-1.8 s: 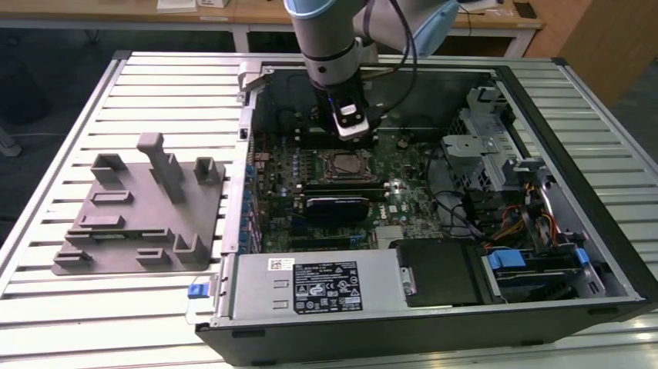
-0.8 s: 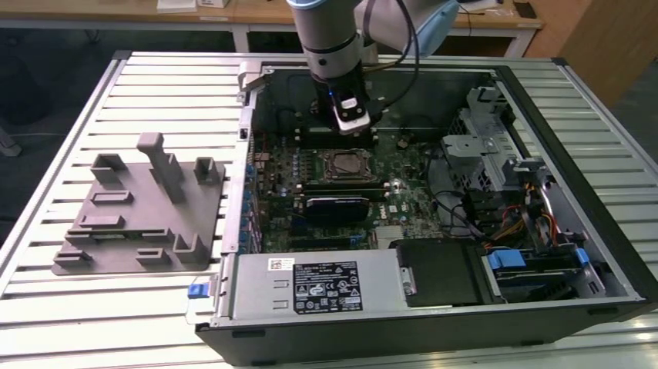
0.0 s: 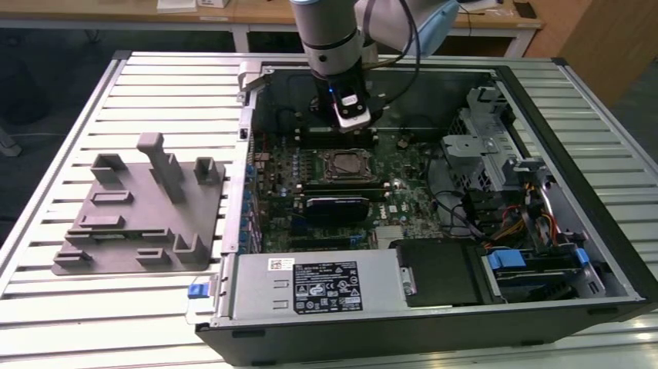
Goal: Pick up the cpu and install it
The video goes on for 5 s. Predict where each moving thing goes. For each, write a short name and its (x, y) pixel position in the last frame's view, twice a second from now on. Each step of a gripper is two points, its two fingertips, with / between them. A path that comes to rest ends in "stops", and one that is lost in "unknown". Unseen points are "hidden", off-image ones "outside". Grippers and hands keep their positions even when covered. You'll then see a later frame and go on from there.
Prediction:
gripper: (352, 144)/(351, 144) (352, 146)/(352, 146) (353, 151)/(352, 151) (354, 156)/(353, 156) (354, 161)/(354, 161) (352, 165)/(351, 165) (346, 167)/(346, 167) (345, 167)/(345, 167) (345, 166)/(345, 166) (346, 161)/(346, 161) (346, 158)/(346, 157)

